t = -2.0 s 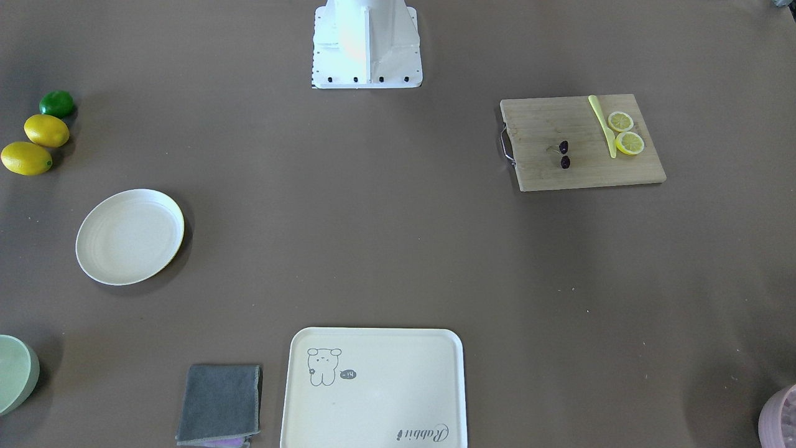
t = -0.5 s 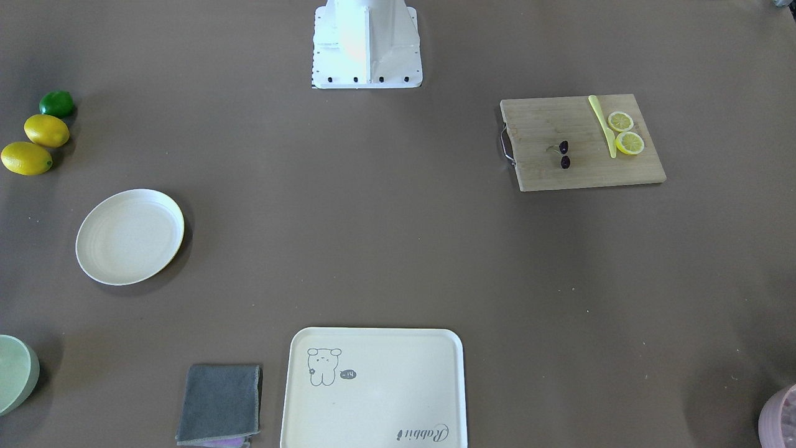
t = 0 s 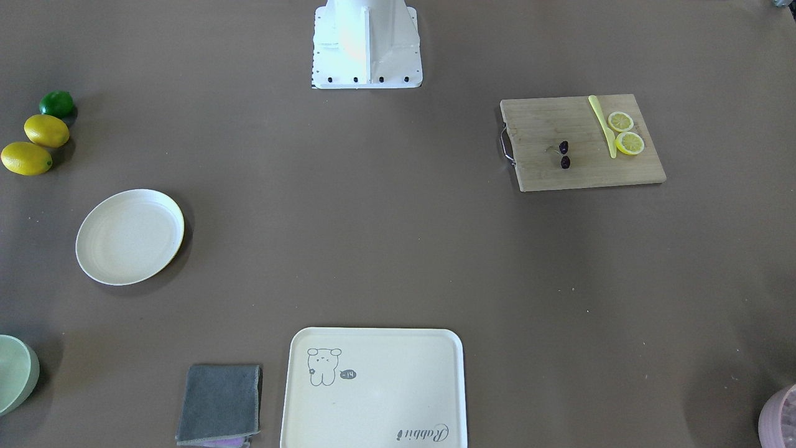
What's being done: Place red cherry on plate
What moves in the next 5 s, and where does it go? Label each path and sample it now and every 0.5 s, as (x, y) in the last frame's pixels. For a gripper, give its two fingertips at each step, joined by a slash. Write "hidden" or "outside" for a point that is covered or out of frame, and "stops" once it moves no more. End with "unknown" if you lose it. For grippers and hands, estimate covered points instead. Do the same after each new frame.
round white plate: (129, 236) (129, 236) (129, 236) (137, 237) (164, 237) (224, 237) (323, 232) (363, 220) (389, 213) stops
robot's left gripper: outside outside outside outside outside outside outside outside outside (726, 201)/(679, 191) (636, 185)/(595, 176)
robot's right gripper: outside (41, 212)/outside (86, 236)/(47, 239) (94, 241)/(72, 243) (104, 240)/(100, 241) (169, 234)/(166, 234) (297, 217)/(295, 217) (346, 198)/(343, 198) (348, 207)/(323, 206) (269, 226)/(222, 223) (138, 208)/(80, 209)

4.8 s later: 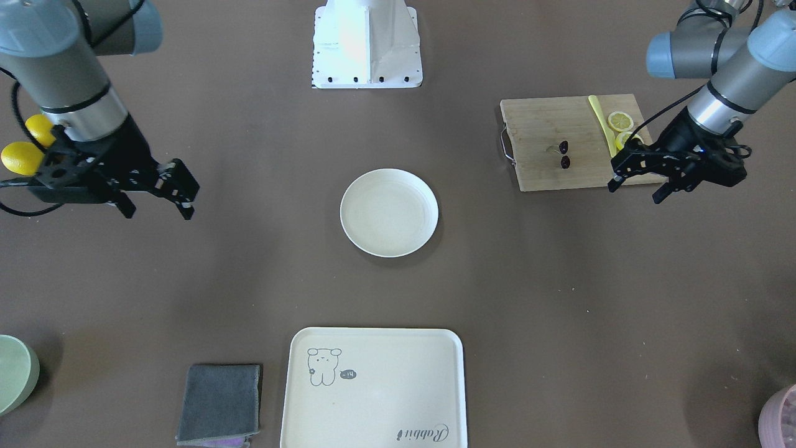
pair of dark red cherries: (563, 154) (563, 154) (563, 154) (563, 154) (563, 154) (550, 158) (535, 162) (487, 176) (426, 193) (410, 199) (405, 202)
robot's left gripper: (664, 196)/(620, 185) (604, 174)/(568, 166) (587, 153)/(564, 147) (584, 143)/(565, 138) (580, 144)/(564, 140) (575, 144)/(571, 143) (559, 142)/(556, 141) (489, 169)/(486, 168) (431, 183)/(428, 182) (412, 192)/(397, 189) (448, 197)/(406, 193)
robot's right gripper: (194, 216)/(141, 215) (69, 200)/(7, 206) (7, 189)/outside (3, 189)/outside (3, 190)/outside (3, 190)/outside (3, 190)/outside outside outside outside outside

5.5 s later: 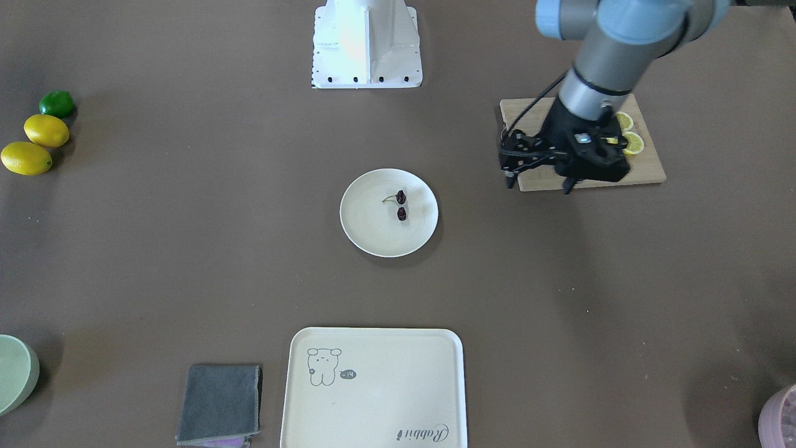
robot's left gripper: (566, 189)/(514, 184) outside/(745, 158) outside outside outside outside stops

